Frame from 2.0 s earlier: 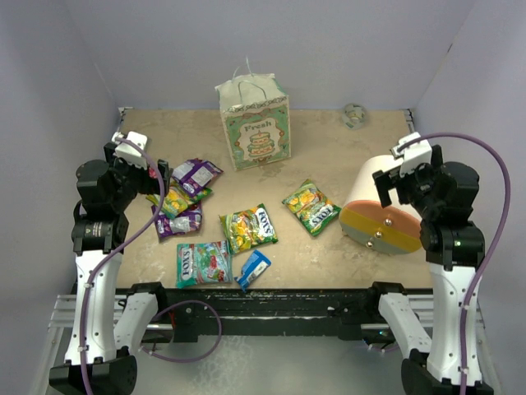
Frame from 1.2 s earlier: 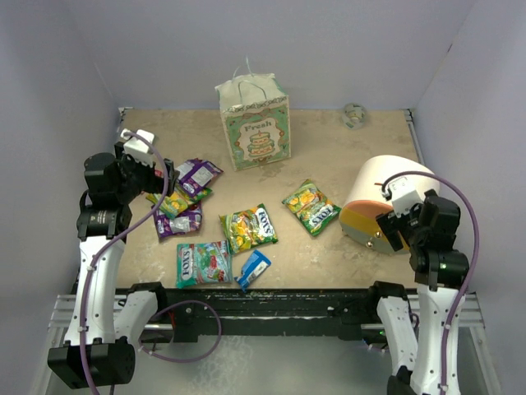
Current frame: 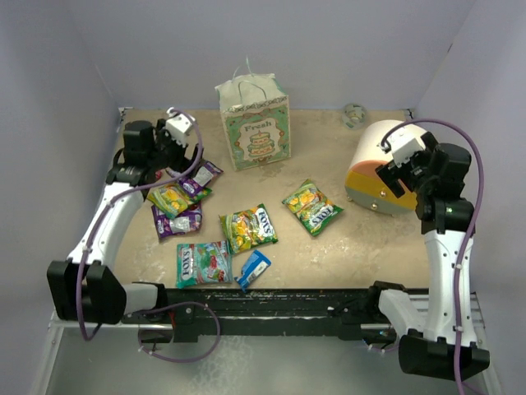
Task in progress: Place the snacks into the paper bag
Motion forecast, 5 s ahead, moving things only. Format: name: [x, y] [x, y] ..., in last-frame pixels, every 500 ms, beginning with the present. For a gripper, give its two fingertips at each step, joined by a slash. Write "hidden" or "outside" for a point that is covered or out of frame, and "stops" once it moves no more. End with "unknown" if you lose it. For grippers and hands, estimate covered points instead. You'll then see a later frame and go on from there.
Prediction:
green and cream paper bag: [256, 123] [256, 123] [257, 123] [259, 125] [263, 140] [264, 155] stops
small blue snack packet: [253, 270] [253, 270] [253, 270] [253, 270] [253, 270] [253, 270] [253, 270] [253, 270] [253, 270] [251, 267] [252, 235]
robot's left gripper: [181, 144]/[204, 161] [216, 125]/[231, 136] [229, 123]/[231, 124] [234, 138]/[234, 138] [239, 162]/[239, 162] [239, 171]/[242, 174] [223, 171]/[233, 189] [185, 179]/[200, 200] [185, 184]/[201, 204] [185, 190]/[200, 210] [203, 182]/[214, 204]
robot's right gripper: [394, 174]/[425, 152] [370, 178]/[399, 154] [365, 184]/[393, 160] [359, 187]/[384, 163] [345, 187]/[365, 162] [321, 199]/[334, 172] [288, 226]/[290, 199] [265, 265]/[258, 240] [259, 279]/[251, 259] [257, 269]/[254, 262] [258, 229]/[258, 222]

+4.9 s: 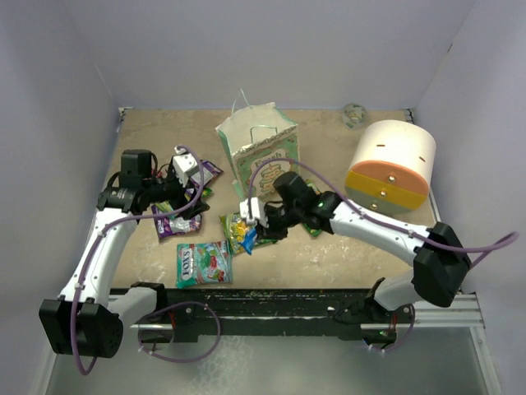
small blue snack packet: [251, 239] [254, 219] [257, 215] [258, 213] [255, 205] [234, 166] [234, 113] [259, 124] [265, 135] hidden hidden
robot's left gripper: [196, 186]/[209, 206] [231, 187]/[229, 218] [257, 199]/[250, 224] [259, 208]/[258, 213] [255, 210]/[255, 210] [220, 151]/[220, 151] [232, 110]/[232, 110] [260, 121]/[260, 121] [269, 138]/[269, 138] [272, 141]/[276, 144] [261, 126]/[273, 138]
robot's right gripper: [257, 239]/[256, 232] [259, 221]/[259, 213] [262, 218]/[261, 211] [263, 218]/[262, 210] [271, 216]/[270, 195] [299, 192]/[306, 165] [311, 186]/[322, 158] stops

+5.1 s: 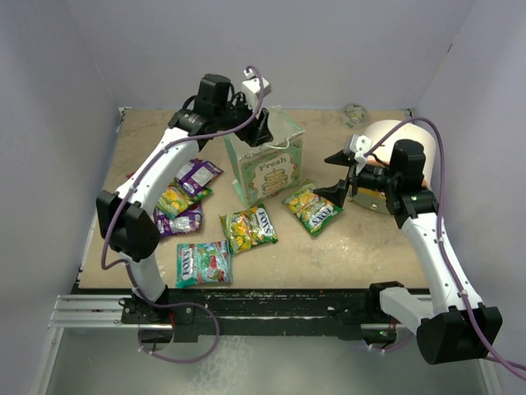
small red snack packet: [144, 178] hidden [144, 178] [144, 178] [144, 178] [145, 179] [147, 179] [163, 155] [181, 128] [208, 126] [241, 133]
robot's left gripper: [262, 127]/[273, 138] [222, 107]/[244, 132] [133, 124]/[163, 135] [128, 158]/[151, 159] [130, 164]/[151, 168] [139, 173]/[152, 176] [148, 178]/[150, 178] [144, 165]/[146, 165] [155, 127]/[156, 127] [221, 96]/[221, 96] [253, 118]/[253, 118]
robot's right gripper: [314, 190]/[324, 160] [313, 189]/[324, 160] [313, 189]/[324, 160] [315, 186]/[326, 156] [314, 187]/[325, 158] [317, 183]/[330, 155] [318, 185]/[330, 157] [321, 183]/[334, 155] stops

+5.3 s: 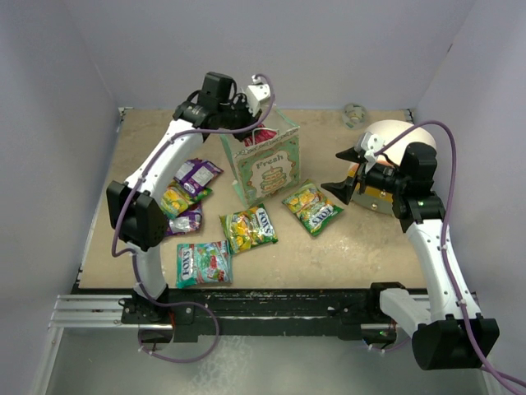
purple candy bag: [195, 176] [195, 176] [195, 176] [195, 176] [195, 176] [195, 176] [195, 176] [195, 176] [197, 176] [193, 171] [182, 164]
robot's left gripper: [259, 132]/[260, 132] [265, 146]/[265, 147] [264, 148]/[266, 152] [254, 130]/[260, 141] [204, 105]/[221, 122] [143, 131]/[167, 137] [154, 158]/[172, 157] [164, 174]/[180, 169] [176, 180]/[183, 177] [179, 174]/[181, 173] [171, 156]/[171, 156]

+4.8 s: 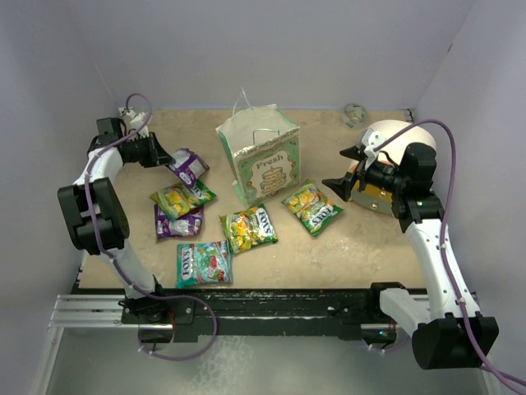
purple candy bag: [187, 166] [179, 161] [180, 151] [178, 131] [198, 124] [218, 117] [235, 115] [247, 116] [253, 114] [253, 121] [253, 128]
robot's left gripper: [174, 160]/[175, 160] [169, 151]/[169, 151] [174, 144]/[174, 144] [169, 122]/[169, 122] [184, 114]/[184, 114] [209, 109]/[209, 109] [227, 105]/[227, 105] [243, 106]/[243, 106] [252, 107]/[252, 107] [251, 113]/[251, 113] [257, 119]/[257, 119]

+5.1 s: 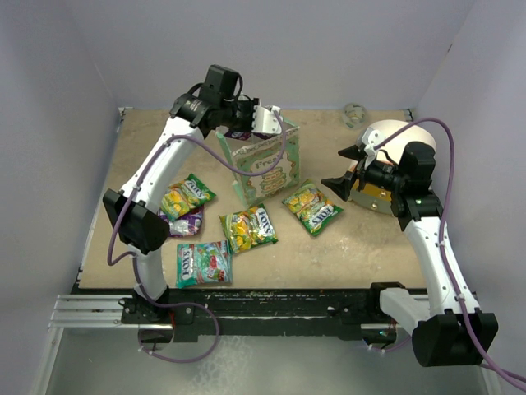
purple candy bag: [253, 129] [254, 137] [255, 142] hidden hidden hidden hidden hidden hidden hidden hidden
robot's left gripper: [259, 120]/[259, 120] [261, 131]/[261, 131] [267, 137]/[267, 137] [265, 134]/[266, 142] [246, 102]/[254, 126] [183, 113]/[204, 137] [140, 164]/[164, 176] [141, 190]/[159, 192] [152, 194]/[165, 191] [162, 197]/[170, 194] [169, 195]/[171, 194]

